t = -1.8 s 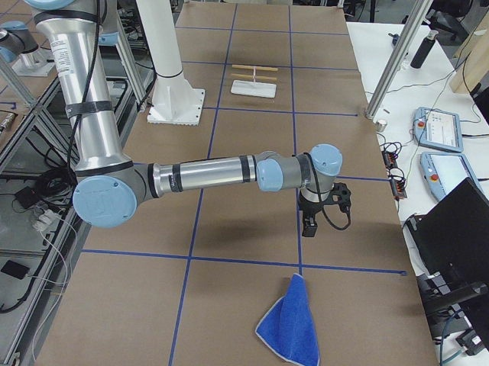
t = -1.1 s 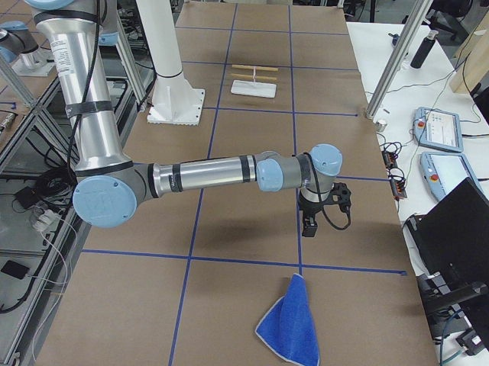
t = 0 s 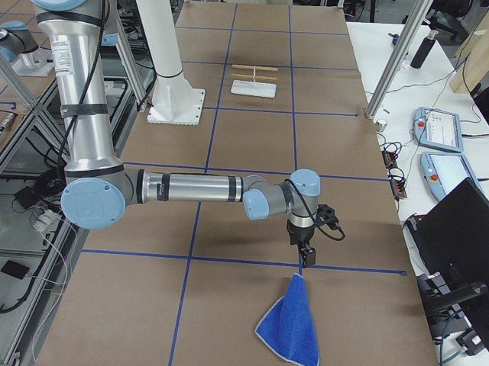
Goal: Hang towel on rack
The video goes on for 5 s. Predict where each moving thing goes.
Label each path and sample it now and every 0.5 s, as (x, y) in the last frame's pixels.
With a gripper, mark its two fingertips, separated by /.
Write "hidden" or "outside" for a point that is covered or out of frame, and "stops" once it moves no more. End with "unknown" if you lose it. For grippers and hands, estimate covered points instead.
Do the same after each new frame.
blue towel: (291, 326) (291, 326) (291, 326) (296, 314) (306, 290) (315, 264) (310, 216) (305, 167) (297, 138) (288, 124) (278, 111)
robot's left gripper: outside outside outside outside outside outside outside (305, 14)/(304, 17) (298, 44)/(302, 46) (289, 59)/(299, 61) (284, 67)/(299, 67)
robot's right gripper: (293, 251)/(307, 271) (287, 269)/(306, 284) (289, 275)/(302, 283) (298, 282)/(299, 282) (315, 273)/(315, 274) (335, 243)/(335, 244) (336, 196)/(337, 196) (320, 140)/(320, 141) (299, 108)/(300, 108) (286, 91)/(287, 92) (280, 84)/(280, 84)

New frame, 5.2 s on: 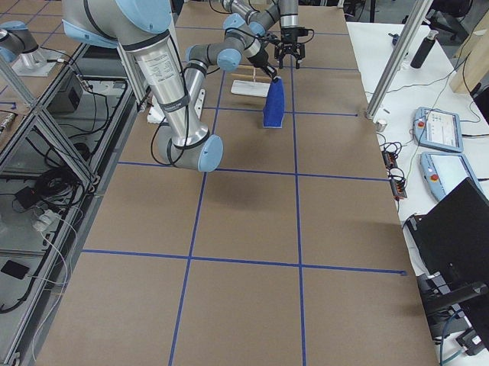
blue towel: (274, 104) (273, 101) (273, 98) (271, 97) (270, 96) (266, 92) (258, 84) (259, 78) (263, 73) stops
robot's left gripper: (283, 69)/(298, 69) (275, 75)/(290, 75) (274, 80)/(283, 80) (278, 80)/(279, 80) (277, 79)/(278, 79) (266, 73)/(267, 73) (257, 68)/(257, 68) (260, 61)/(260, 61) (265, 58)/(265, 58) (267, 58)/(266, 58) (273, 56)/(271, 58)
robot's right gripper: (277, 82)/(277, 82) (274, 78)/(275, 78) (275, 77)/(275, 77) (272, 78)/(273, 79) (265, 74)/(272, 83) (277, 90)/(285, 101) (293, 113)/(303, 125) (304, 128)/(316, 139) (310, 137)/(323, 148) (311, 142)/(325, 153) (312, 144)/(326, 156)

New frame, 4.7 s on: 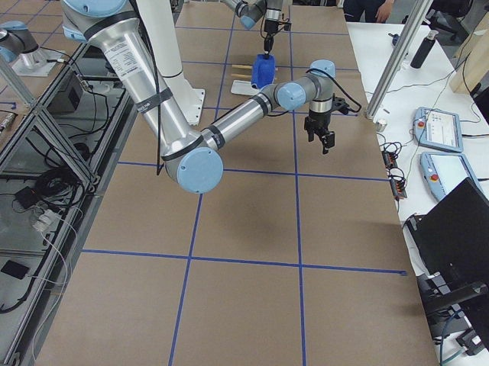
robot's left gripper: (268, 59)/(267, 59) (277, 53)/(275, 55) (290, 36)/(288, 41) (293, 11)/(290, 18) outside/(283, 6) outside stops
robot's right gripper: (311, 142)/(325, 153) (315, 147)/(328, 160) (318, 173)/(328, 190) (303, 215)/(310, 236) (296, 229)/(299, 254) (289, 228)/(291, 253) (289, 222)/(291, 247) stops

